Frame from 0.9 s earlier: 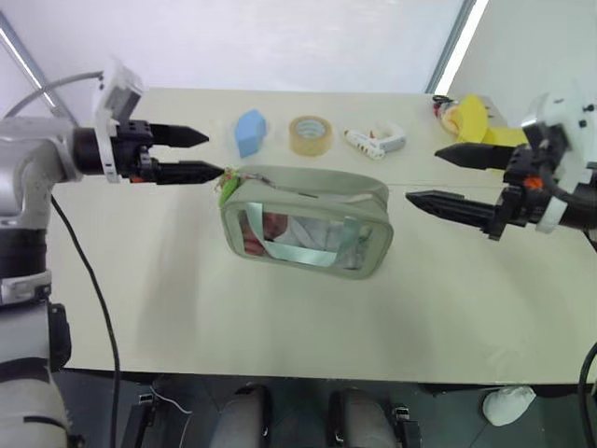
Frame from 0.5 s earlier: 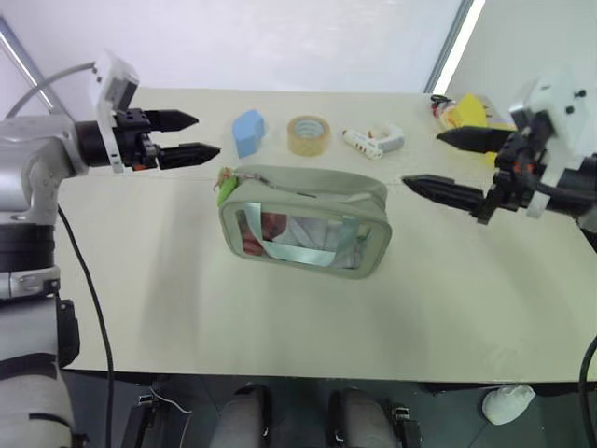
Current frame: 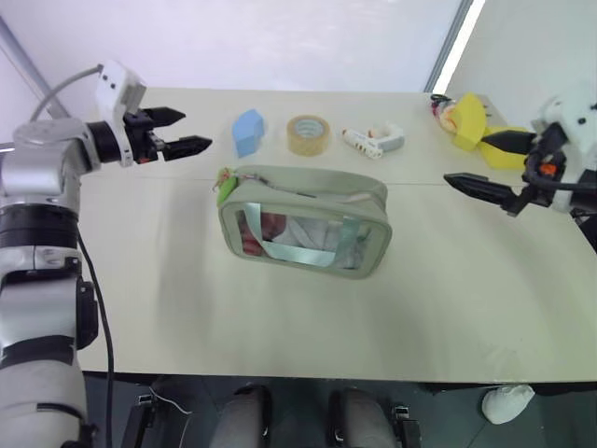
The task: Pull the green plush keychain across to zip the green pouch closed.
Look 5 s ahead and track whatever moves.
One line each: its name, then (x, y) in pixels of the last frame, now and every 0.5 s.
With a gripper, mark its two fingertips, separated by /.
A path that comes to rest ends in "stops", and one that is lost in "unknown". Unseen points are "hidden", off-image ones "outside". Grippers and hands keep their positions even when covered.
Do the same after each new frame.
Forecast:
green pouch with clear window: (305, 221) (305, 221) (306, 212) (308, 203) (305, 194) (304, 193) stops
green plush keychain: (227, 187) (227, 187) (230, 173) (234, 159) (232, 153) (230, 155) (229, 156) (228, 157) (229, 158) (229, 161) (233, 151)
left gripper: (186, 115)/(213, 141) (202, 122)/(223, 151) (208, 129)/(224, 163) (213, 135)/(224, 174) (218, 141)/(226, 184) (219, 140)/(226, 183) (219, 139)/(227, 182) (197, 137)/(210, 174) (189, 132)/(209, 163) (214, 140)/(229, 166) (227, 136)/(230, 146)
right gripper: (479, 139)/(443, 176) (462, 144)/(429, 181) (410, 147)/(388, 175) (359, 151)/(346, 169) (312, 159)/(308, 169) (311, 161)/(307, 181) (310, 164)/(307, 193) (336, 144)/(329, 183) (344, 170)/(339, 199) (344, 184)/(339, 194) (343, 183)/(338, 193)

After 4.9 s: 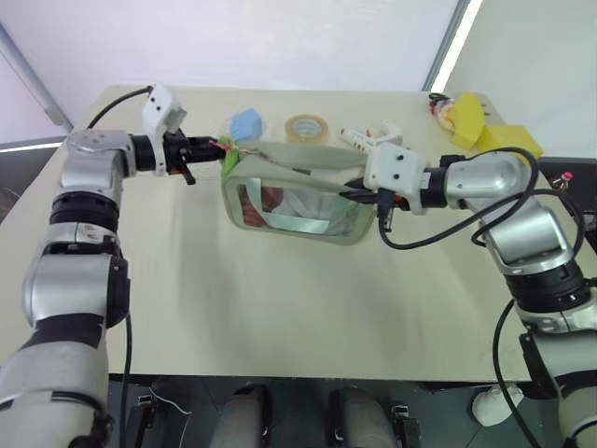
green pouch with clear window: (300, 192) (298, 191) (296, 191) (295, 190) (297, 190) (303, 191) (306, 192) (309, 192) (311, 194) (313, 196) (316, 196)
green plush keychain: (229, 157) (249, 126) (263, 137) (273, 146) (274, 148) (281, 150) (284, 152) (299, 147) hidden hidden hidden
left gripper: (222, 143)/(226, 153) (245, 111)/(246, 119) (230, 116)/(239, 142) (221, 140)/(234, 178) (227, 159)/(237, 180) (236, 174)/(243, 183) (239, 175)/(246, 186) (242, 175)/(249, 185) (245, 178)/(252, 188) (249, 180)/(255, 190) (251, 180)/(257, 190)
right gripper: (343, 184)/(339, 194) (342, 178)/(338, 189) (340, 177)/(335, 186) (339, 175)/(333, 184) (337, 145)/(329, 175) (317, 85)/(302, 133) (284, 136)/(272, 175) (304, 149)/(297, 161) (340, 173)/(333, 184) (376, 196)/(370, 207) (396, 204)/(389, 215)

